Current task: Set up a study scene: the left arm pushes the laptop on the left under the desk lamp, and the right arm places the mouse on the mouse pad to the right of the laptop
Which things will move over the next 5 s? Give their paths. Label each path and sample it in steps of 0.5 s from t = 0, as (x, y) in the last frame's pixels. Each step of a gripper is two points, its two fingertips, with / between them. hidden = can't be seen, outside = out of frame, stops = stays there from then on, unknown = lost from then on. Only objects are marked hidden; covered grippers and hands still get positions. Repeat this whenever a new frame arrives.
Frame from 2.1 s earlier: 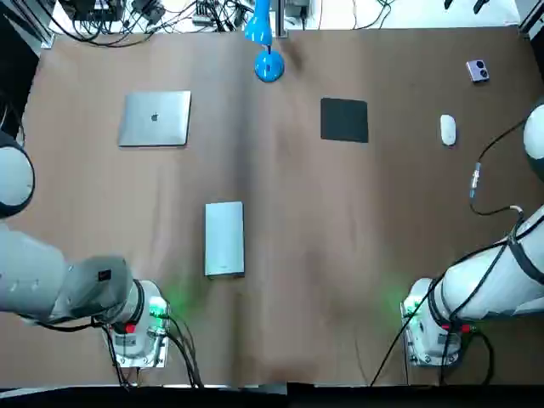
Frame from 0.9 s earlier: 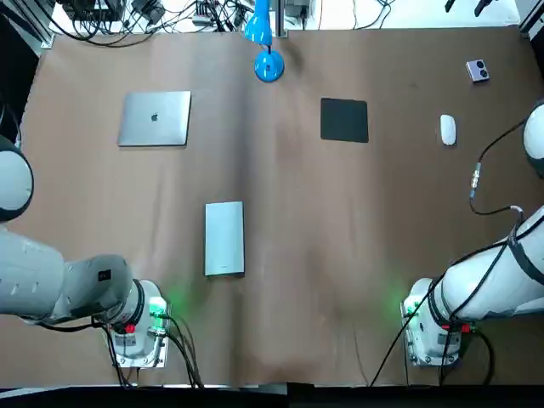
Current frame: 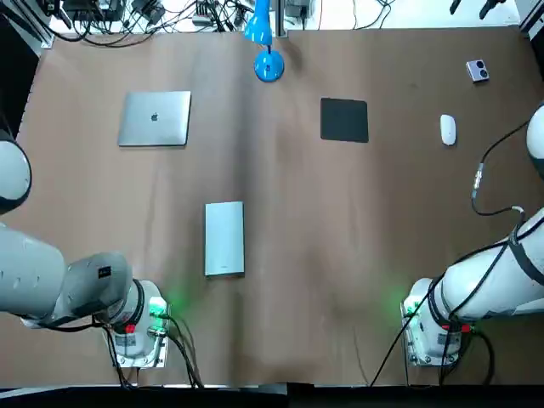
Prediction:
silver laptop: (155, 119) (155, 119) (155, 119) (155, 119) (155, 119) (155, 119) (157, 118) (160, 118) (169, 119) (183, 119) (198, 120)
white computer mouse: (448, 129) (448, 129) (448, 129) (448, 129) (448, 129) (448, 129) (448, 129) (448, 130) (448, 123) (432, 105) (404, 89)
left gripper: (69, 29)/(71, 27) (71, 54)/(74, 52) (86, 87)/(89, 85) (101, 110)/(103, 108) (112, 115)/(115, 114) (116, 121)/(119, 119) (121, 125)/(123, 123) (125, 127)/(126, 125) (133, 129)/(135, 126) (148, 130)/(150, 127) (163, 130)/(165, 128)
right gripper: (451, 14)/(481, 19) (464, 33)/(492, 40) (457, 63)/(483, 72) (453, 83)/(478, 92) (452, 96)/(477, 104) (447, 108)/(470, 115) (442, 119)/(464, 127) (439, 127)/(459, 134) (439, 121)/(456, 125) (423, 103)/(440, 107) (395, 86)/(412, 90)

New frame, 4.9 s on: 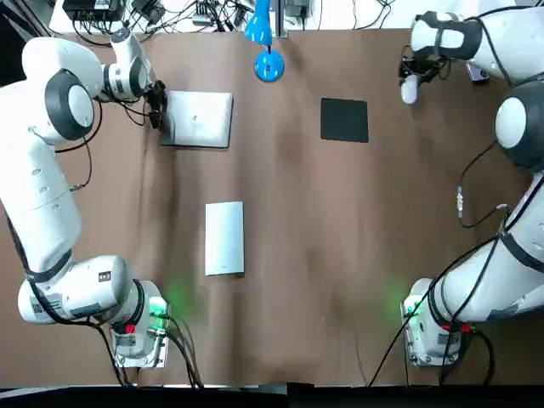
silver laptop: (196, 120) (208, 119) (221, 119) (232, 121) (241, 123) (247, 124) (253, 125) (262, 126) (268, 126) stops
white computer mouse: (410, 88) (368, 93) (355, 104) (346, 107) (343, 110) stops
left gripper: (162, 130)/(163, 127) (173, 132)/(175, 129) (186, 133)/(188, 130) (196, 135)/(198, 132) (204, 133)/(206, 130) (209, 132)/(211, 130) (216, 136)/(218, 134) (225, 139)/(226, 137) (227, 136)/(229, 134) (207, 112)/(209, 110) (187, 88)/(190, 86)
right gripper: (401, 86)/(418, 89) (360, 88)/(377, 93) (347, 100)/(364, 105) (338, 105)/(355, 109) (335, 108)/(352, 112) (333, 111)/(350, 114) (332, 111)/(351, 115) (333, 105)/(356, 111) (353, 80)/(375, 87) (403, 51)/(430, 55) (453, 22)/(484, 24)

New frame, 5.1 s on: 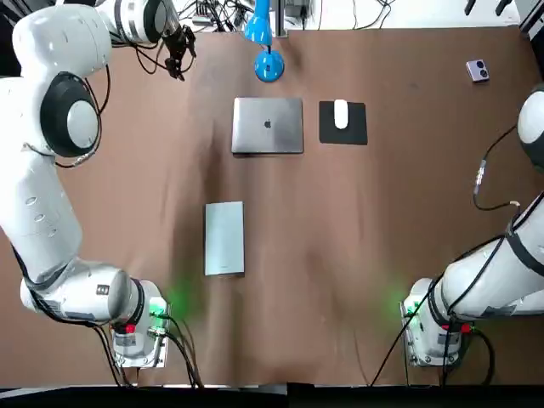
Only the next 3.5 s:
left gripper: (182, 82)/(184, 80) (163, 66)/(165, 64) (143, 43)/(145, 41) (127, 29)/(129, 27) (102, 14)/(105, 13) outside outside outside

